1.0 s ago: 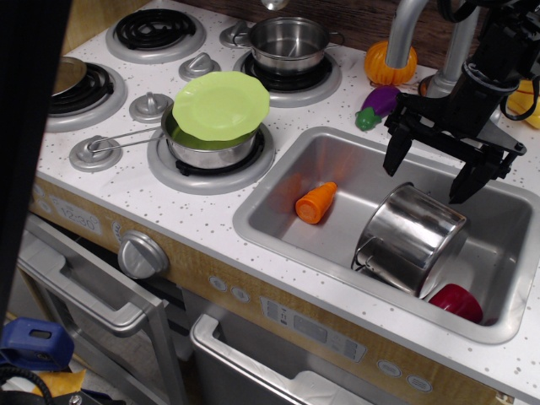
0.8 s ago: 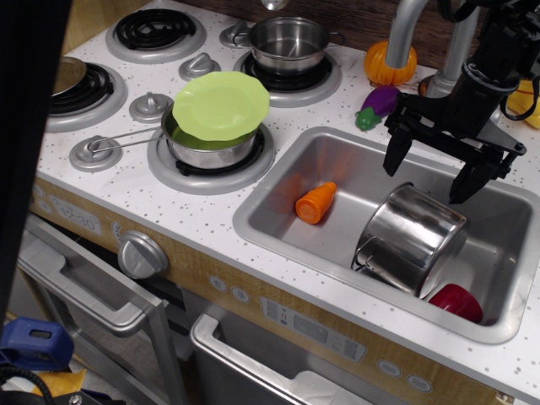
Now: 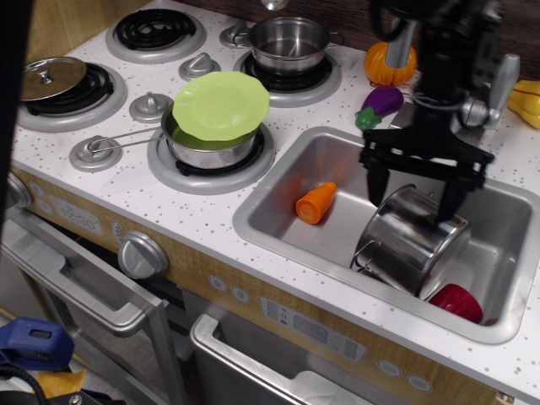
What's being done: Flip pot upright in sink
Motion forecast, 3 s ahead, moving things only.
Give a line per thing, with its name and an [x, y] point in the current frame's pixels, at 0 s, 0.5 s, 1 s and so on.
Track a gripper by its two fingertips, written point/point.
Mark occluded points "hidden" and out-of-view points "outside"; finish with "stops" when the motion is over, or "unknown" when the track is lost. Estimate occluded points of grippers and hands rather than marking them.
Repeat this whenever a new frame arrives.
tall steel pot: [412, 243] [413, 244] [412, 243] [399, 234] [387, 225] [375, 216] [385, 233]
black robot gripper: [375, 205]/[441, 221] [352, 194]/[416, 198] [364, 213]/[427, 207] [382, 210]/[427, 207] [399, 207]/[428, 207] [417, 203]/[428, 207] [427, 216]/[444, 221]

